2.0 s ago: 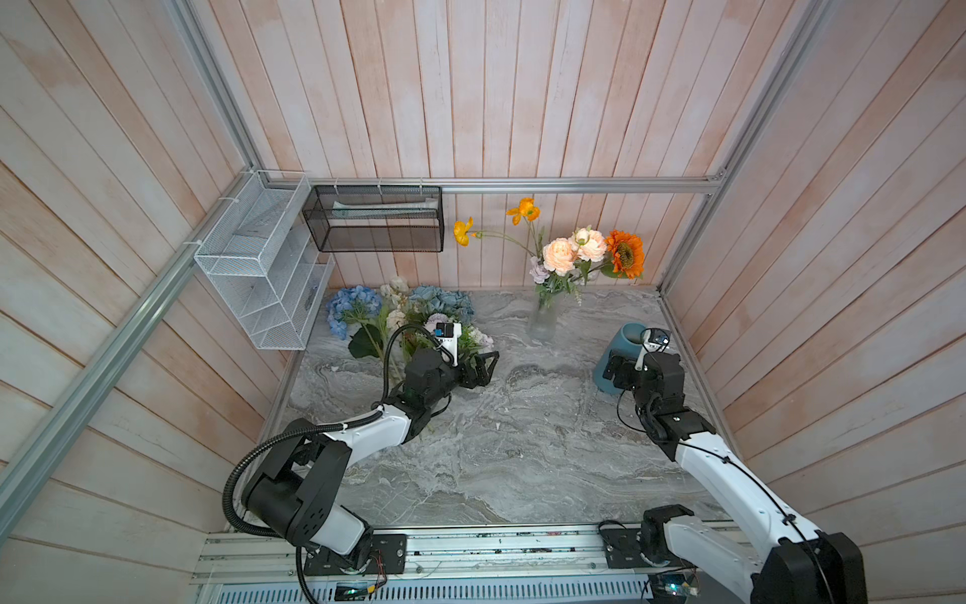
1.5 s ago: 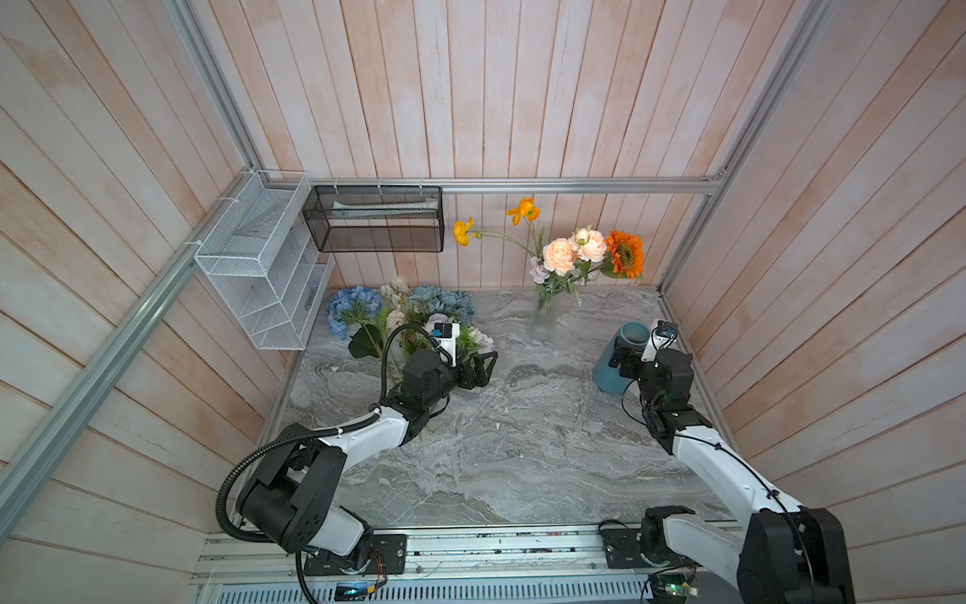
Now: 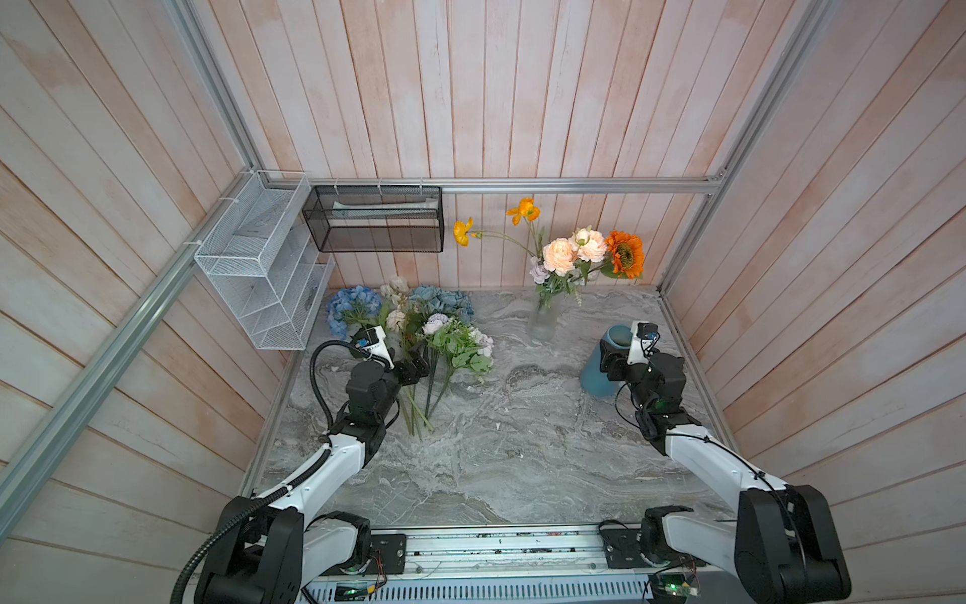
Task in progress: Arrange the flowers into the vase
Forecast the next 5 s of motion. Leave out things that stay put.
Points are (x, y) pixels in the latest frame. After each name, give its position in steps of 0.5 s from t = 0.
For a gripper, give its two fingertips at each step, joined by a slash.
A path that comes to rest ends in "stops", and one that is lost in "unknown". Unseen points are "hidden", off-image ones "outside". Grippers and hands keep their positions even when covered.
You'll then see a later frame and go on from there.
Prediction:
teal ceramic vase: (607, 361) (551, 371) (527, 373) stops
light blue hydrangea stem: (368, 335) (368, 335) (368, 335) (368, 335) (368, 335) (368, 335) (368, 335) (368, 335) (365, 324) (361, 312) (386, 295)
robot's left gripper: (394, 349)/(425, 342) (371, 353)/(403, 342) (342, 363)/(374, 345) (352, 369)/(379, 352) (369, 379)/(389, 367) (368, 375)/(389, 364) (369, 381)/(390, 370) (381, 374)/(391, 369) (384, 375)/(386, 374) (390, 352)/(392, 351) (422, 348)/(423, 347)
robot's right gripper: (602, 341)/(631, 341) (534, 358)/(559, 348) (515, 362)/(544, 347) (523, 353)/(555, 336) (565, 338)/(602, 331) (581, 337)/(616, 337) (582, 337)/(618, 337) (587, 337)/(624, 338) (587, 338)/(624, 339) (587, 337)/(623, 338) (583, 334)/(617, 333)

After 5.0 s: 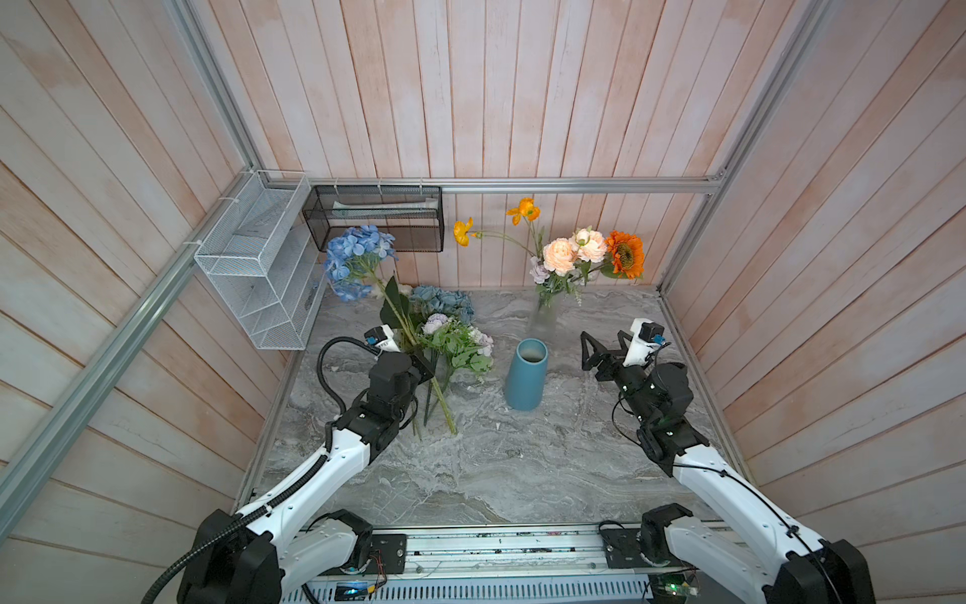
light blue hydrangea stem: (380, 297) (465, 262) (515, 249) (532, 253) (529, 244) (550, 195) (562, 186) (546, 228) (542, 262) (538, 277) (533, 278)
robot's left gripper: (419, 348)/(420, 347) (478, 341)/(480, 341) (509, 339)/(511, 341) (517, 345)/(519, 347) (504, 337)/(530, 356) (437, 321)/(476, 329) (413, 343)/(446, 338) (407, 347)/(440, 340) (407, 350)/(439, 341) (398, 355)/(428, 344) (409, 368)/(426, 361)
robot's right gripper: (584, 333)/(618, 333) (557, 330)/(582, 312) (507, 341)/(520, 317) (507, 335)/(513, 323) (510, 328)/(510, 326) (532, 289)/(534, 287) (538, 268)/(540, 265) (529, 309)/(531, 307) (530, 329)/(532, 328) (530, 341)/(541, 336) (552, 332)/(584, 318)

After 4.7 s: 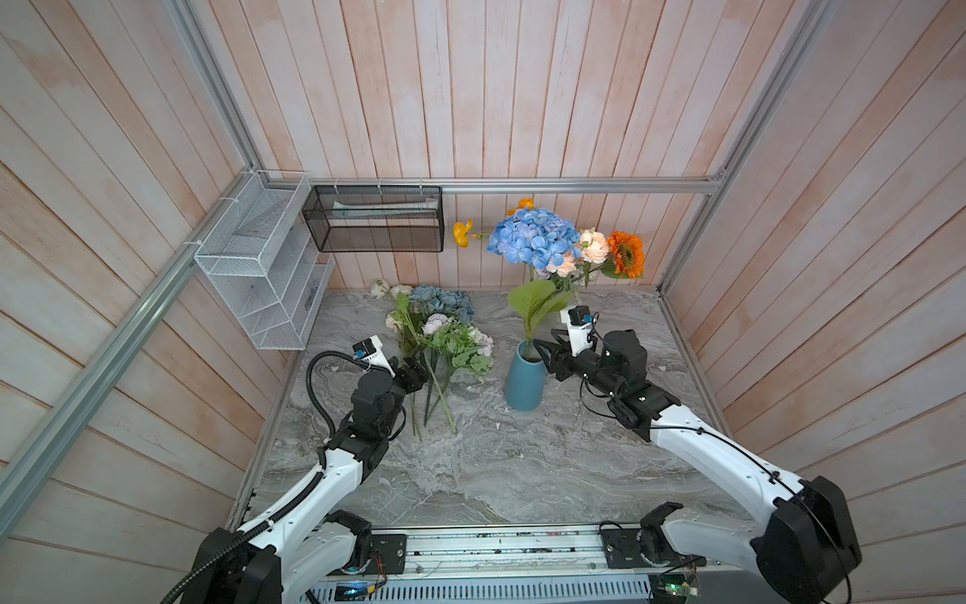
white ranunculus stem: (412, 338) (412, 338) (412, 338) (412, 338) (413, 334) (406, 319) (414, 303) (443, 293) (474, 288) (485, 283) (484, 281)
robot's left gripper: (397, 358)/(422, 348) (420, 381)/(432, 375) (438, 390)/(448, 386) (437, 384)/(447, 380) (440, 380)/(443, 379) (433, 365)/(435, 365) (432, 352)/(434, 351) (468, 357)/(470, 357) (501, 371)/(503, 371) (510, 378)/(512, 379) (507, 378)/(508, 378)
robot's right gripper: (534, 341)/(551, 332) (566, 332)/(603, 323) (570, 330)/(608, 323) (577, 328)/(616, 322) (577, 329)/(616, 322) (578, 327)/(617, 321) (576, 327)/(614, 320) (573, 325)/(608, 314) (564, 326)/(593, 312) (506, 342)/(523, 322) (489, 348)/(498, 336)

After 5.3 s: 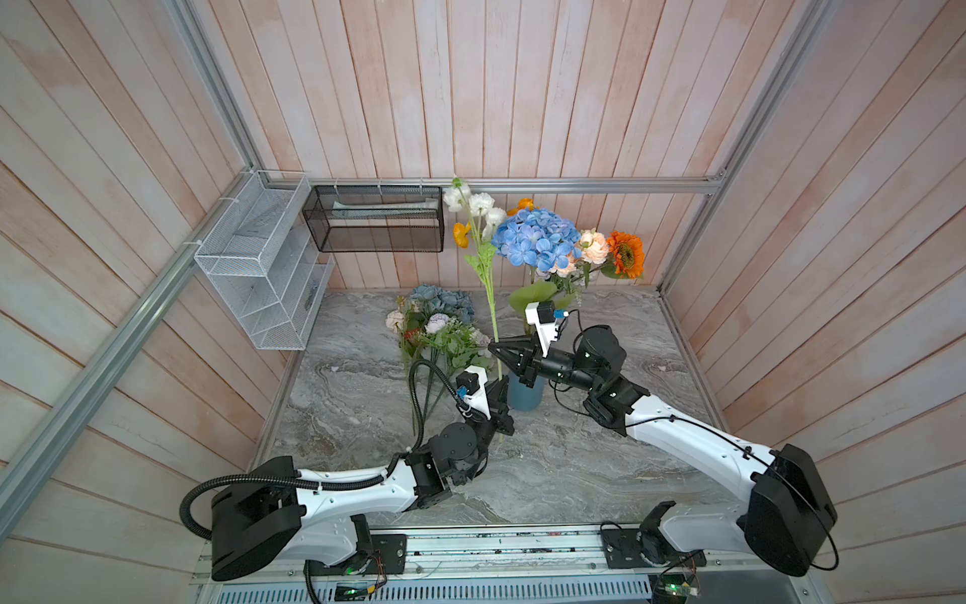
white ranunculus stem: (483, 281) (501, 248) (536, 205) (573, 182) (605, 191) (593, 239) (584, 257) (584, 266) stops
robot's left gripper: (506, 377)/(507, 378) (464, 371)/(495, 371) (418, 366)/(444, 355) (422, 370)/(448, 360) (425, 369)/(452, 359) (425, 369)/(451, 359) (425, 370)/(451, 360) (396, 360)/(421, 347) (381, 364)/(404, 353) (393, 383)/(407, 376) (401, 386)/(410, 382)
robot's right gripper: (489, 346)/(491, 343) (488, 343)/(489, 342) (492, 319)/(493, 317) (532, 302)/(534, 300) (560, 301)/(562, 300) (548, 329)/(549, 328) (543, 338)/(545, 337) (540, 347)/(552, 342) (549, 341)/(570, 331) (549, 332)/(573, 314) (536, 332)/(565, 312)

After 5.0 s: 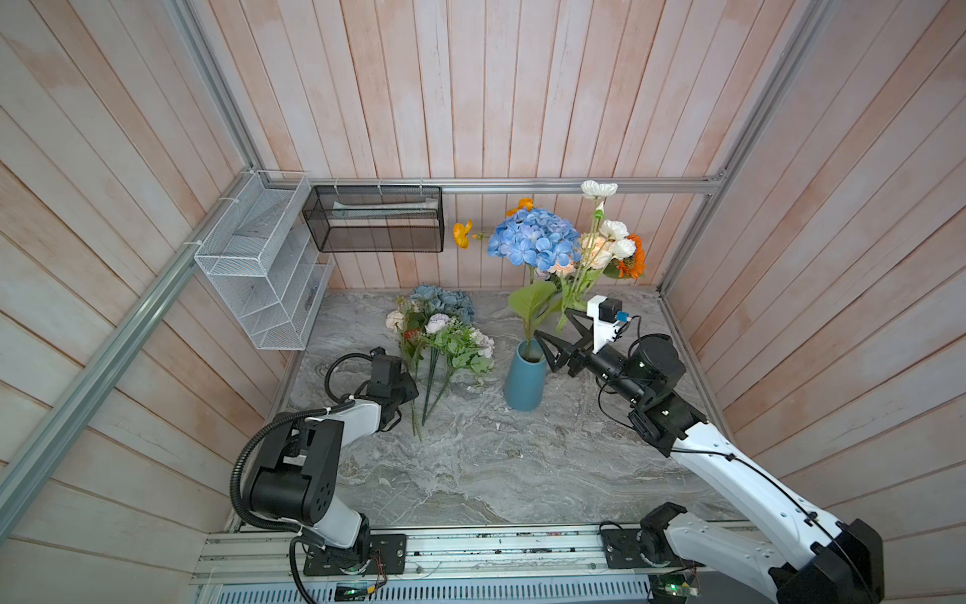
pale peach rose stem: (405, 350) (404, 351) (397, 349) (384, 327) (426, 300) (468, 274) (513, 272) (512, 273) (513, 272) (552, 252) (592, 239)
robot's left gripper: (400, 387)/(410, 382) (406, 383)/(411, 381) (404, 382)/(405, 381) (390, 367)/(391, 366) (421, 360)/(422, 360) (464, 348)/(465, 348) (488, 355)/(490, 356) (488, 354)/(489, 355) (462, 343)/(505, 361) (418, 342)/(460, 347) (415, 351)/(450, 347)
robot's right gripper: (536, 331)/(565, 311) (539, 334)/(569, 313) (542, 334)/(573, 314) (539, 332)/(569, 314) (527, 332)/(550, 313) (492, 343)/(507, 319) (482, 344)/(489, 326) (482, 339)/(483, 338) (484, 337)/(485, 335) (517, 319)/(518, 317) (550, 286)/(552, 284)

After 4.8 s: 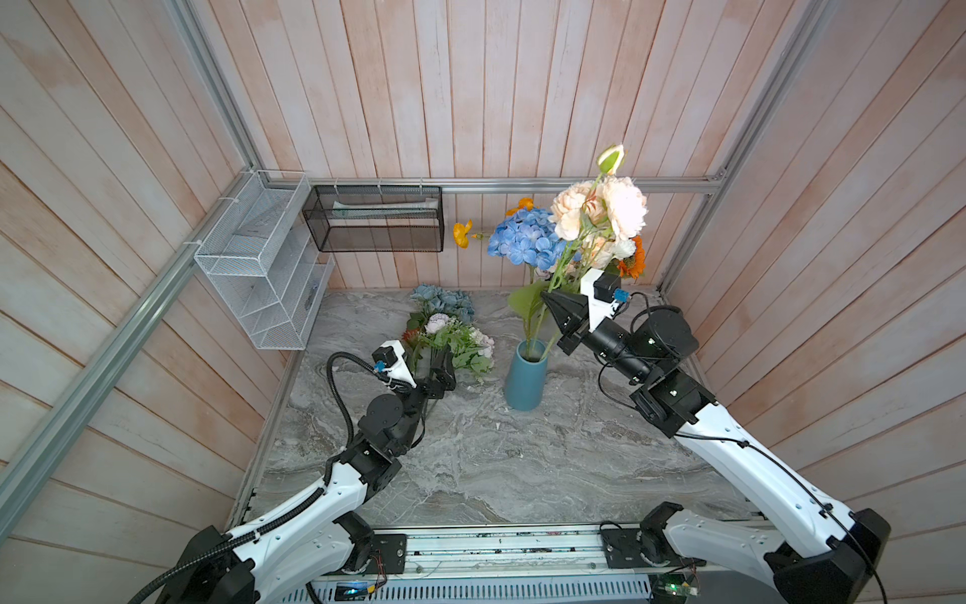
pale peach rose stem: (589, 236) (599, 246) (580, 278) (575, 299) (567, 314) (573, 321) (577, 326) (578, 326) stops
red flower stem: (412, 362) (412, 362) (412, 362) (412, 362) (412, 362) (412, 362) (412, 362) (412, 362) (407, 364) (399, 357) (381, 326)
robot's left gripper: (412, 349)/(449, 346) (418, 353)/(453, 349) (421, 355)/(454, 350) (414, 358)/(448, 351) (395, 357)/(429, 346) (381, 364)/(407, 354) (396, 384)/(417, 376) (404, 388)/(420, 383) (411, 384)/(413, 384) (406, 382)/(407, 382) (398, 352)/(398, 351)
robot's right gripper: (541, 293)/(543, 291) (554, 295)/(556, 294) (542, 328)/(544, 327) (539, 338)/(544, 335) (541, 344)/(550, 340) (531, 358)/(541, 350) (493, 373)/(515, 354) (489, 361)/(514, 340) (494, 355)/(521, 334) (492, 353)/(521, 334) (489, 349)/(513, 330)

